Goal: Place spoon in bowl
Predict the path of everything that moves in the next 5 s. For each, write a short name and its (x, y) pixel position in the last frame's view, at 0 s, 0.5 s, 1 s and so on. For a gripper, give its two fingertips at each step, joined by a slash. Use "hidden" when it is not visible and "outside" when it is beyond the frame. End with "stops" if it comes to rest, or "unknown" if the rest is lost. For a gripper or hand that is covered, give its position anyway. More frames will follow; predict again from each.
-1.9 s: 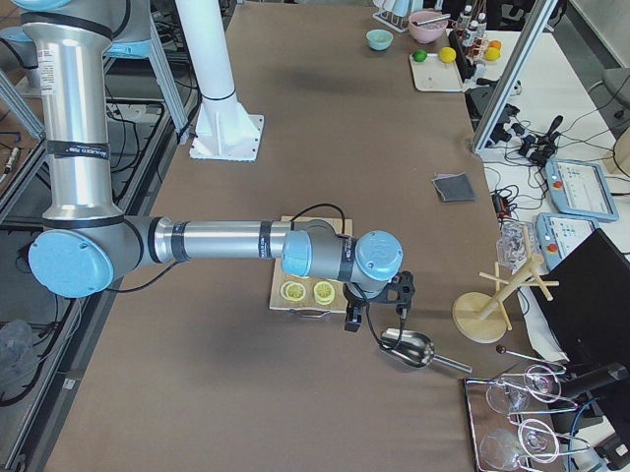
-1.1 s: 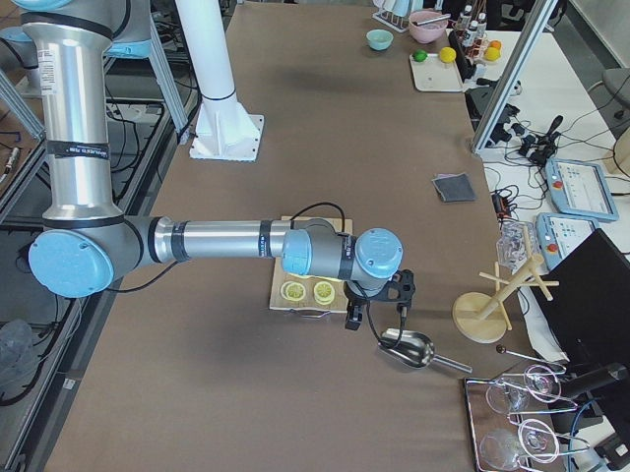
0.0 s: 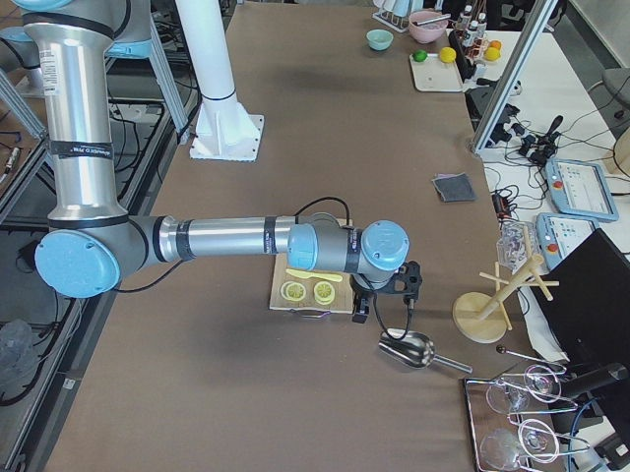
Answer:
light green bowl: (379, 39) (379, 39) (379, 39) (379, 39) (379, 39) (378, 40) (377, 41) (386, 45) (389, 54) (371, 83) (352, 111)
left gripper: (358, 322)/(359, 317) (365, 309)/(366, 305) (372, 297)/(373, 292) (377, 288)/(378, 283) (377, 288)/(378, 283) (376, 286)/(377, 281) (375, 283)/(376, 278) (375, 274)/(375, 269) (372, 263)/(373, 258) (363, 249)/(364, 244) (355, 235)/(356, 230)
right gripper: outside outside outside (376, 29)/(377, 26) (370, 37)/(373, 36) (373, 36)/(375, 34) (376, 35)/(377, 33) (382, 39)/(382, 36) (383, 49)/(382, 46) (365, 76)/(364, 73) (347, 104)/(346, 100)

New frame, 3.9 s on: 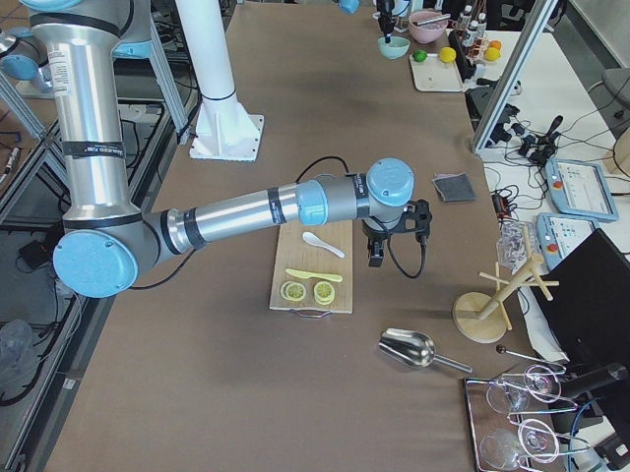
light green bowl: (394, 47) (375, 76) (357, 104) (343, 126) (343, 128) stops
white spoon: (321, 244) (321, 244) (321, 244) (321, 244) (321, 244) (321, 244) (321, 244) (321, 244) (321, 243) (320, 238) (328, 213)
left gripper: (374, 266)/(375, 262) (366, 252)/(367, 248) (357, 238)/(358, 234) (349, 229)/(350, 225) (343, 236)/(345, 232) (337, 244)/(339, 239) (333, 251)/(335, 246) (332, 257)/(335, 251) (332, 259)/(334, 252) (332, 248)/(333, 243) (340, 219)/(341, 215)
right gripper: (388, 42)/(387, 39) (370, 70)/(369, 66) (352, 97)/(351, 93) (340, 116)/(339, 112) (350, 105)/(349, 101) (361, 95)/(359, 91) (369, 86)/(367, 83) (370, 85)/(369, 82) (371, 85)/(370, 82) (371, 85)/(370, 82) (377, 75)/(375, 72)

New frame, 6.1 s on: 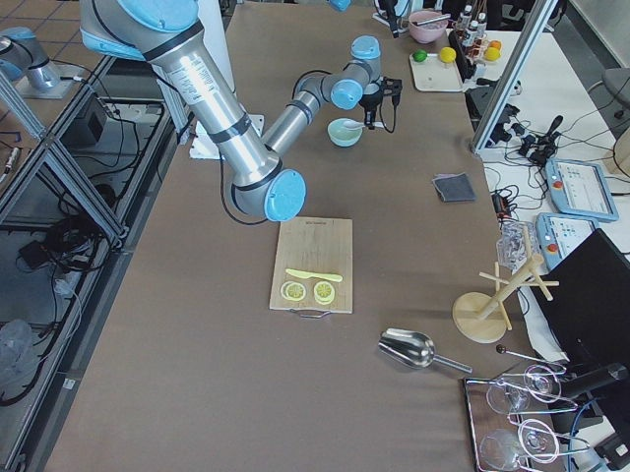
white spoon: (360, 125) (349, 113) (347, 116) (347, 121) (347, 125) (349, 129) stops
left gripper: (370, 129)/(370, 126) (360, 116)/(359, 113) (359, 119)/(357, 116) (358, 123)/(356, 120) (361, 126)/(358, 123) (369, 129)/(366, 126) (377, 143)/(374, 139) (385, 204)/(383, 200) (393, 265)/(393, 261) (385, 297)/(385, 292) (373, 308)/(374, 303)

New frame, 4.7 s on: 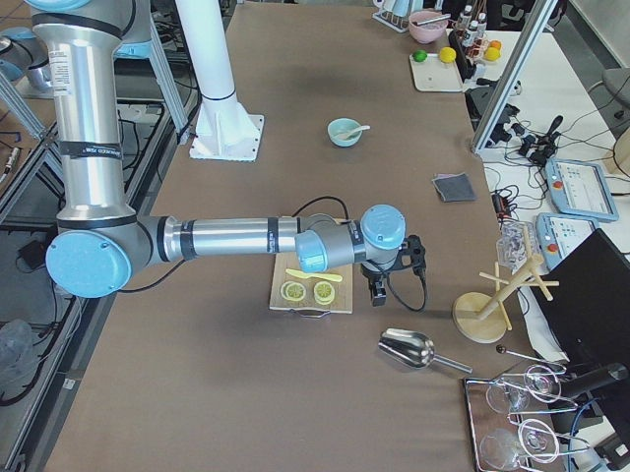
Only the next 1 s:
left gripper: (378, 305)/(378, 300) (370, 311)/(370, 306) (361, 317)/(363, 312)

